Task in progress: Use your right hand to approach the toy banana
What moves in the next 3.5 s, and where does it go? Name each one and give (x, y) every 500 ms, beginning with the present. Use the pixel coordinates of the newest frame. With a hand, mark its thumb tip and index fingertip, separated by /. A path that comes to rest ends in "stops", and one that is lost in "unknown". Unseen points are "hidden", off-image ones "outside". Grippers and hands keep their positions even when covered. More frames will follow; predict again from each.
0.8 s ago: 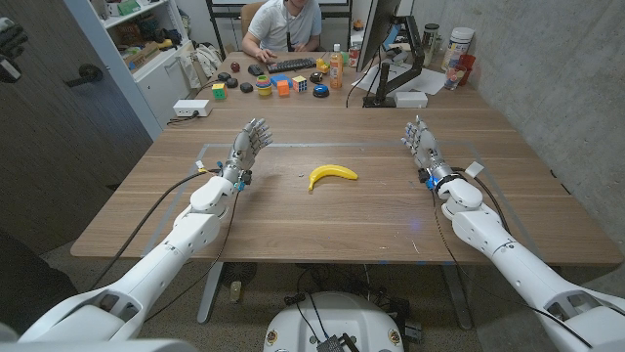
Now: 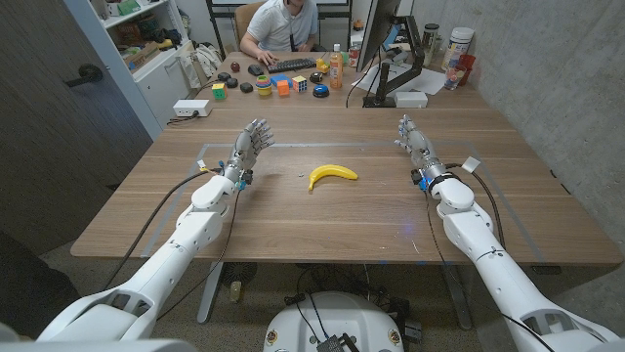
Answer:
right robot hand: (405, 115)/(400, 120) (382, 119)/(383, 116) (351, 126)/(360, 119) (330, 135)/(345, 120) (318, 146)/(333, 124) (313, 157)/(326, 132) (310, 166)/(320, 141) (308, 174)/(315, 150)

